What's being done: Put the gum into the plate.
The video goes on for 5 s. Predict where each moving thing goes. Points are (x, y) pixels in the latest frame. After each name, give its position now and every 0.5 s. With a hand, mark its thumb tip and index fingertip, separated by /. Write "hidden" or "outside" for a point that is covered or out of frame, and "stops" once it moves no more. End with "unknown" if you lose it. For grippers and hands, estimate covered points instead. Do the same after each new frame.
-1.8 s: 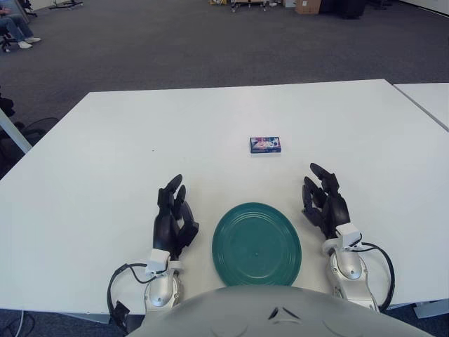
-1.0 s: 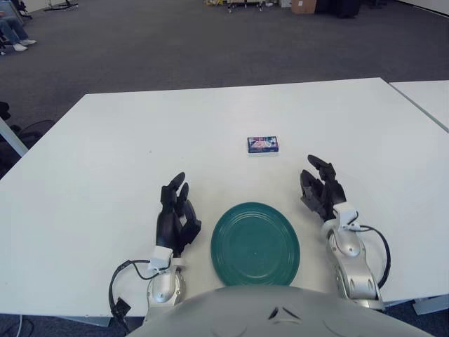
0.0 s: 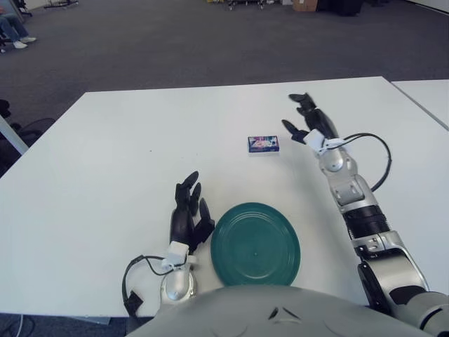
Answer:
blue gum pack: (264, 145) (264, 145) (264, 145) (264, 145) (264, 145) (262, 145) (265, 146) (264, 148) (261, 149) (259, 143) (257, 135)
left robot hand: (203, 199)/(197, 172) (205, 201)/(196, 175) (208, 202)/(200, 176) (211, 202)/(202, 176) (211, 201)/(201, 176) (212, 200)/(202, 175) (213, 199)/(201, 175) (212, 198)/(200, 174) stops
right robot hand: (283, 120)/(289, 96) (272, 128)/(275, 103) (267, 143)/(270, 118) (265, 153)/(267, 130) (263, 155)/(262, 133) (265, 156)/(258, 136) (271, 154)/(261, 137) (270, 156)/(261, 138) (267, 159)/(259, 139) (265, 153)/(258, 132) (265, 145)/(256, 123)

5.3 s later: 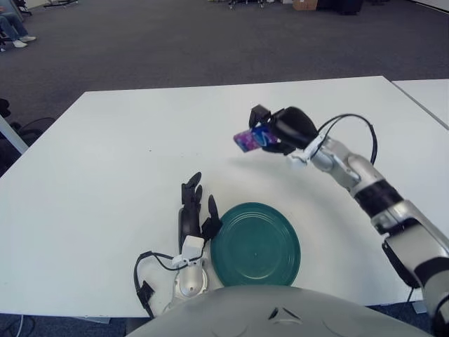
blue gum pack: (255, 138) (236, 177) (215, 206) stops
left robot hand: (211, 196)/(200, 173) (204, 195)/(193, 172) (198, 194)/(187, 171) (194, 192)/(183, 168) (193, 191)/(183, 168) (195, 191)/(185, 168) (190, 186)/(182, 160) (184, 177)/(179, 142) (184, 176)/(179, 136) (192, 187)/(194, 145) (206, 204)/(220, 159)
right robot hand: (263, 148)/(252, 126) (261, 181)/(252, 166) (267, 203)/(262, 199) (272, 218)/(269, 215) (272, 221)/(268, 218) (265, 211)/(258, 205) (259, 191)/(242, 176) (279, 174)/(263, 153) (296, 161)/(288, 142) (298, 170)/(291, 153) (296, 189)/(288, 174)

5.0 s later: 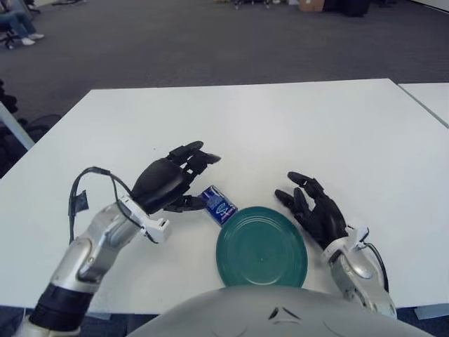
blue gum pack: (217, 206) (218, 204) (218, 204) (218, 204) (218, 204) (219, 205) (222, 204) (223, 195) (213, 181) (204, 166) (200, 160)
left robot hand: (206, 204)/(220, 159) (203, 206)/(224, 168) (204, 212)/(227, 176) (205, 217)/(229, 184) (207, 222)/(231, 192) (213, 224)/(233, 196) (219, 224)/(239, 200) (222, 212)/(242, 189) (214, 197)/(233, 175) (206, 183)/(224, 160) (203, 177)/(223, 155)
right robot hand: (296, 189)/(288, 174) (288, 194)/(279, 179) (293, 193)/(285, 177) (299, 191)/(292, 176) (308, 190)/(301, 175) (320, 188)/(314, 174) (323, 187)/(316, 173) stops

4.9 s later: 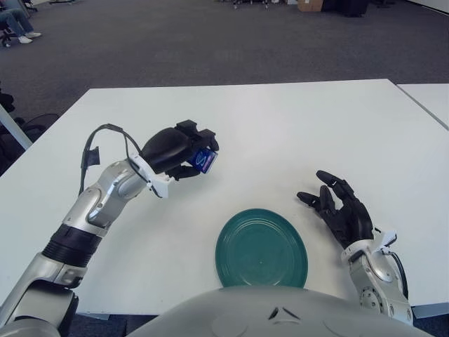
blue gum pack: (196, 154) (219, 183) (243, 211) (257, 231) (250, 245) (249, 252) (256, 255) (264, 261) stops
left robot hand: (199, 171)/(217, 149) (220, 201)/(244, 178) (241, 231)/(270, 207) (251, 251)/(285, 232) (241, 265)/(275, 251) (239, 271)/(274, 258) (250, 276)/(284, 254) (258, 279)/(291, 245) (243, 240)/(275, 191) (222, 177)/(227, 128) (197, 189)/(185, 153)
right robot hand: (323, 186)/(317, 173) (322, 185)/(317, 172) (321, 184)/(316, 172) (321, 183)/(316, 171) (320, 183)/(316, 171) (319, 183)/(315, 171) (320, 183)/(316, 171) (319, 183)/(314, 171) (315, 184)/(310, 170) stops

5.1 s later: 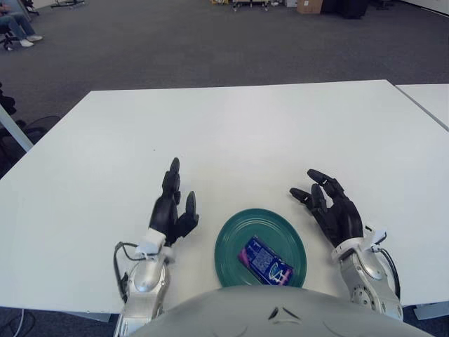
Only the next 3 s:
left robot hand: (192, 192)/(176, 158) (197, 209)/(184, 171) (192, 215)/(190, 179) (189, 214)/(194, 179) (187, 214)/(191, 178) (187, 213)/(187, 176) (189, 212)/(187, 175)
right robot hand: (314, 185)/(308, 171) (307, 187)/(302, 171) (289, 198)/(288, 173) (279, 206)/(285, 171) (283, 204)/(292, 169) (293, 200)/(301, 167) (299, 196)/(306, 166)

